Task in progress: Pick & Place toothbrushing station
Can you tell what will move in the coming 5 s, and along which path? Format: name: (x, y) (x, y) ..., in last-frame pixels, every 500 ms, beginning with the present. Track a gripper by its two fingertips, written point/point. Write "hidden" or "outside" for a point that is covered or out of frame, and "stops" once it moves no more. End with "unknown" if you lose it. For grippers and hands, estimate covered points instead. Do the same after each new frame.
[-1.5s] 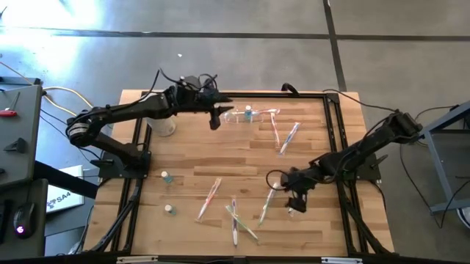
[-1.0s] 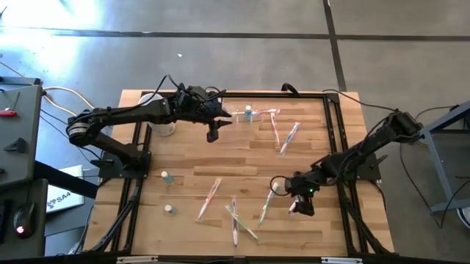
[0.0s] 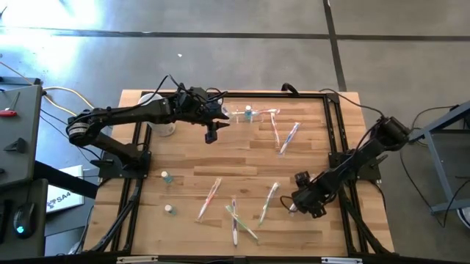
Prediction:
wrapped purple toothbrush: (302, 195) (303, 195) (303, 195) (304, 194) (293, 180) (278, 172) (268, 164) (265, 153) stops
robot's left gripper: (229, 118)/(229, 124) (229, 118)/(229, 124) (228, 119)/(229, 125) (228, 124)/(228, 129) (232, 141)/(231, 146) (241, 156)/(240, 161) (246, 154)/(245, 163) (249, 155)/(248, 164) (251, 153)/(251, 162) (250, 155)/(250, 160) (250, 157)/(250, 158)
robot's right gripper: (307, 205)/(301, 191) (306, 203)/(301, 190) (304, 202)/(301, 194) (300, 195)/(299, 194) (293, 179)/(293, 178) (274, 170)/(274, 169) (266, 162)/(266, 161) (261, 153)/(261, 152) (258, 149)/(257, 148) (257, 150)/(257, 150) (257, 154)/(257, 152)

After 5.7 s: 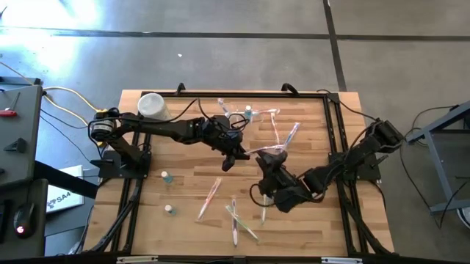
wrapped purple toothbrush: (263, 150) (261, 136) (259, 141) (259, 146) (259, 152) (258, 157) (261, 157) (267, 148) (267, 135) (267, 122) (267, 112)
robot's left gripper: (250, 157)/(250, 158) (250, 140)/(250, 141) (252, 145)/(252, 146) (256, 156)/(255, 157) (256, 156)/(255, 157) (255, 156)/(255, 157) (256, 153)/(254, 161) (248, 142)/(247, 156) (225, 132)/(227, 144) (216, 129)/(218, 142) (214, 130)/(216, 142)
robot's right gripper: (257, 158)/(258, 152) (268, 170)/(274, 163) (284, 168)/(291, 159) (265, 164)/(269, 154) (258, 161)/(262, 151) (259, 157)/(260, 155) (260, 157)/(260, 156) (277, 139)/(278, 138) (298, 120)/(299, 120) (275, 113)/(276, 113) (270, 110)/(271, 110)

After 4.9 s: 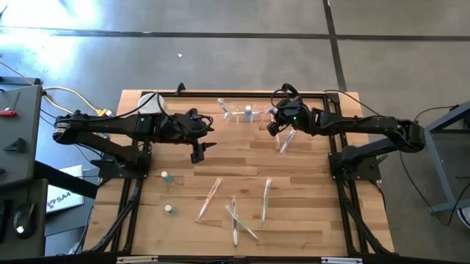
wrapped purple toothbrush: (267, 112) (264, 111) (263, 110) (263, 109) (261, 109) (257, 105) (253, 101) stops
wrapped pink toothbrush: (263, 112) (263, 112) (263, 112) (263, 112) (265, 111) (266, 107) (267, 104) stops
robot's left gripper: (214, 130)/(216, 142) (214, 130)/(216, 142) (214, 130)/(216, 143) (213, 131)/(215, 143) (214, 131)/(216, 144) (214, 131)/(216, 144) (213, 131)/(215, 144) (212, 133)/(214, 145) (220, 139)/(222, 151) stops
robot's right gripper: (271, 111)/(271, 110) (268, 106)/(269, 106) (264, 106)/(265, 106) (261, 107)/(262, 107) (261, 108)/(263, 106) (260, 107)/(267, 102) (258, 110)/(266, 105) (272, 128)/(275, 119) (292, 145)/(297, 137) (294, 143)/(296, 133) (292, 145)/(292, 136)

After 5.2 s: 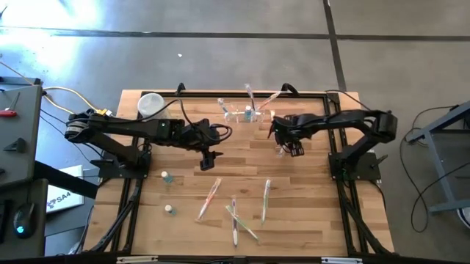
wrapped blue toothbrush: (289, 139) (289, 139) (289, 139) (293, 146) (287, 157) (271, 162) (256, 161) (253, 164) (252, 168) stops
wrapped orange toothbrush: (275, 130) (275, 130) (273, 122) (272, 118) stops
robot's left gripper: (221, 141)/(223, 153) (221, 143)/(222, 155) (221, 143)/(222, 155) (221, 144)/(221, 157) (227, 147)/(224, 159) (236, 155)/(231, 165) (243, 161)/(237, 167) (247, 163)/(241, 167) (247, 153)/(242, 159) (246, 155)/(243, 158) (243, 157)/(243, 157)
robot's right gripper: (291, 142)/(290, 133) (290, 146)/(288, 139) (290, 147)/(290, 146) (297, 148)/(297, 148) (289, 159)/(289, 159) (272, 160)/(272, 160) (260, 165)/(260, 165) (256, 168)/(256, 168) (253, 171)/(253, 171) stops

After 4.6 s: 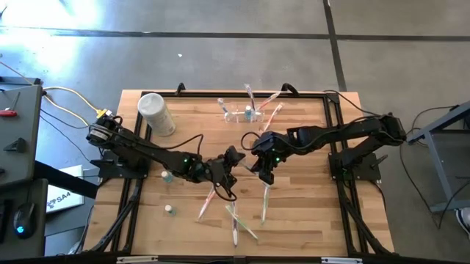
wrapped blue toothbrush: (251, 170) (251, 171) (251, 171) (251, 171) (248, 161) (245, 151) (243, 152) (241, 153) (244, 153) (252, 152) (255, 152)
robot's left gripper: (246, 155)/(243, 158) (243, 157)/(243, 157) (241, 156)/(241, 156) (240, 156)/(240, 156) (233, 155)/(232, 155) (239, 155)/(239, 155) (234, 157)/(234, 157) (239, 159)/(239, 160) (246, 158)/(245, 158) (253, 158)/(253, 159) (253, 158)/(253, 158)
robot's right gripper: (252, 171)/(252, 171) (251, 170)/(251, 170) (251, 171)/(251, 170) (252, 166)/(254, 158) (277, 158)/(279, 150) (265, 158)/(267, 150) (258, 165)/(257, 156) (252, 165)/(252, 150) (252, 163)/(253, 145) (252, 163)/(254, 145) (252, 159)/(253, 150)

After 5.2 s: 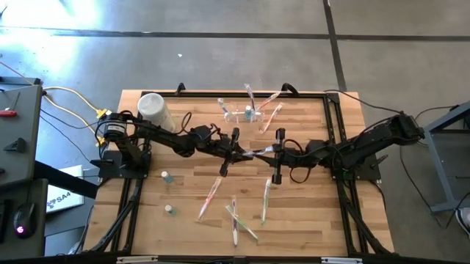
wrapped blue toothbrush: (255, 152) (260, 150) (266, 130) (271, 113) (266, 106) (263, 106) (261, 107) (259, 107) (254, 107) stops
robot's left gripper: (254, 158)/(253, 159) (254, 156)/(251, 165) (253, 153)/(250, 165) (246, 144)/(246, 157) (234, 135)/(236, 147) (233, 135)/(235, 147) (232, 135)/(235, 148) (232, 136)/(234, 148) (231, 136)/(234, 149) (230, 137)/(233, 149) (219, 158)/(218, 171)
robot's right gripper: (252, 155)/(252, 154) (253, 152)/(253, 151) (264, 129)/(264, 128) (267, 110)/(268, 109) (263, 103)/(264, 103) (260, 104)/(261, 103) (261, 105)/(262, 104) (258, 108)/(263, 103) (256, 108)/(264, 102) (259, 106)/(267, 99) (260, 121)/(264, 114)

